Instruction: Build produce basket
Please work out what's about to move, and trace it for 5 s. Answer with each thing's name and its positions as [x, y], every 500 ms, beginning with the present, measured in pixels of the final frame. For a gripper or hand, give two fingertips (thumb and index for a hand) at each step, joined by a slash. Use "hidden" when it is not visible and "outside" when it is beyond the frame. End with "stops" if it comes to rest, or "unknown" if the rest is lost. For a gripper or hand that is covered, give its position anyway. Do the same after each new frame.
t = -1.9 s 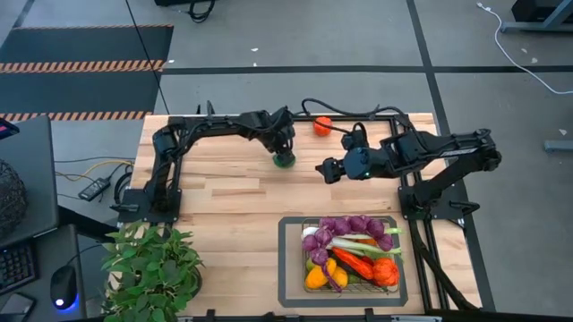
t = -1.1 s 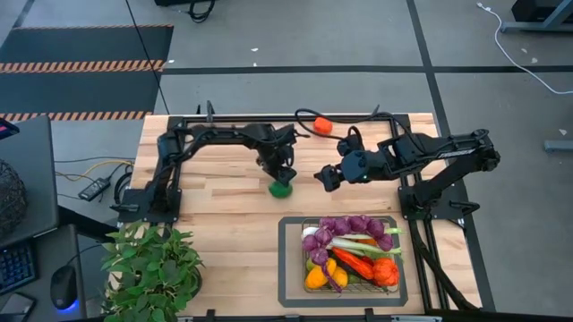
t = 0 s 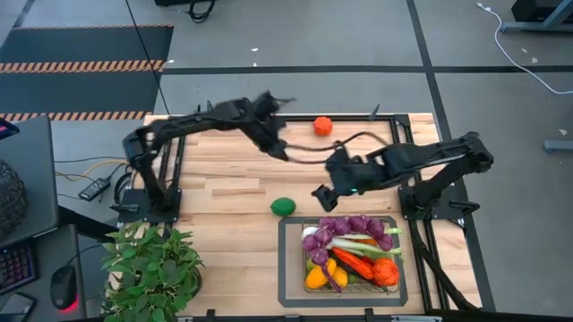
green lime: [283, 207] [283, 207] [283, 207] [284, 206] [286, 203] [305, 202] [324, 201] [341, 210] [355, 235] [364, 254] [364, 256]
robot's left gripper: [286, 161]/[289, 163] [267, 129]/[269, 134] [249, 131]/[251, 136] [245, 135]/[247, 141] [244, 136]/[246, 142] [244, 136]/[246, 142] [248, 128]/[251, 132] [268, 133]/[272, 137] [287, 160]/[291, 164] [292, 172]/[296, 175] [292, 164]/[295, 167]
robot's right gripper: [314, 191]/[331, 176] [294, 202]/[307, 183] [281, 209]/[290, 189] [278, 206]/[288, 188] [280, 210]/[289, 192] [291, 210]/[300, 196] [303, 193]/[315, 180] [339, 222]/[352, 209] [361, 249]/[374, 232] [349, 258]/[361, 235] [333, 221]/[350, 202]

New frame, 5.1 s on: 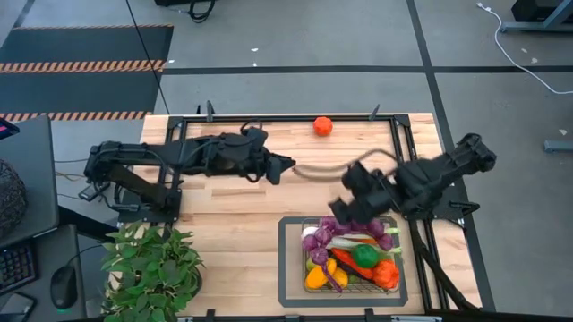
robot's left gripper: [291, 159]/[296, 162] [284, 128]/[289, 130] [255, 130]/[260, 135] [243, 119]/[259, 129] [239, 107]/[257, 116] [250, 103]/[268, 109] [287, 107]/[301, 112] [294, 114]/[307, 115] [295, 118]/[307, 116] [296, 121]/[307, 118] [296, 123]/[307, 120]
robot's right gripper: [331, 207]/[349, 191] [323, 153]/[345, 144] [320, 133]/[342, 127] [314, 131]/[334, 122] [316, 127]/[336, 121] [322, 126]/[341, 119] [326, 138]/[343, 130] [319, 135]/[336, 128] [317, 135]/[335, 131] stops

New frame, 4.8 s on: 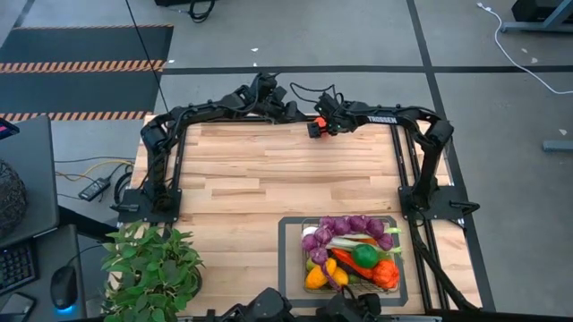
small orange pumpkin: [322, 126] [322, 126] [322, 126] [320, 129] [323, 144] [334, 178] [345, 211] [357, 243] [349, 253] [340, 253] [338, 252]
robot's left gripper: [296, 122]/[307, 118] [297, 125]/[308, 122] [298, 125]/[308, 122] [298, 127]/[309, 124] [299, 129]/[309, 126] [302, 139]/[309, 136] [308, 144]/[310, 144] [308, 129]/[312, 136] [315, 165]/[323, 175] [315, 171]/[323, 182] [312, 163]/[316, 183]
robot's right gripper: [317, 133]/[334, 130] [316, 130]/[334, 128] [319, 131]/[331, 129] [316, 134]/[326, 133] [324, 143]/[334, 141] [337, 166]/[346, 165] [348, 211]/[356, 211] [365, 251]/[372, 247] [359, 263]/[364, 251] [356, 266]/[364, 249] [355, 248]/[361, 234]

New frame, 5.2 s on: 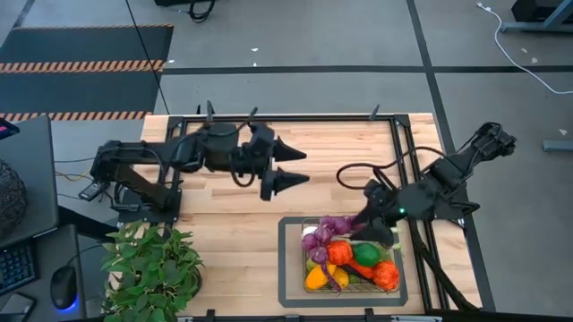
robot's left gripper: [308, 157]/[310, 179] [307, 155]/[309, 174] [305, 140]/[311, 157] [304, 142]/[304, 145] [255, 137]/[255, 137] [224, 159]/[224, 159] [214, 165]/[214, 165] [210, 168]/[210, 168] [219, 184]/[219, 184] stops
robot's right gripper: [351, 239]/[353, 225] [336, 220]/[339, 207] [331, 210]/[335, 199] [334, 214]/[339, 201] [338, 217]/[343, 203] [340, 217]/[346, 203] [345, 216]/[352, 202] [343, 208]/[351, 194] [337, 204]/[347, 188] [342, 194]/[344, 190] [348, 190]/[348, 190]

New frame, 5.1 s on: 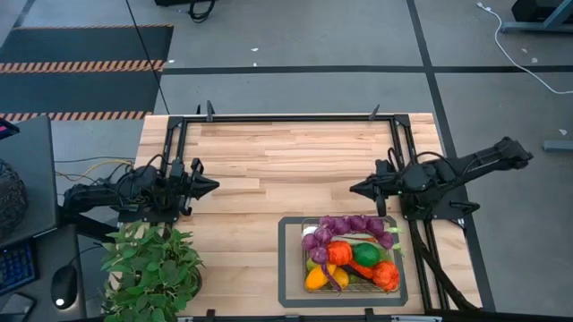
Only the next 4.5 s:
human hand: outside outside outside outside outside outside outside [33, 303]/[50, 283] [42, 295]/[58, 271] [41, 296]/[56, 275]

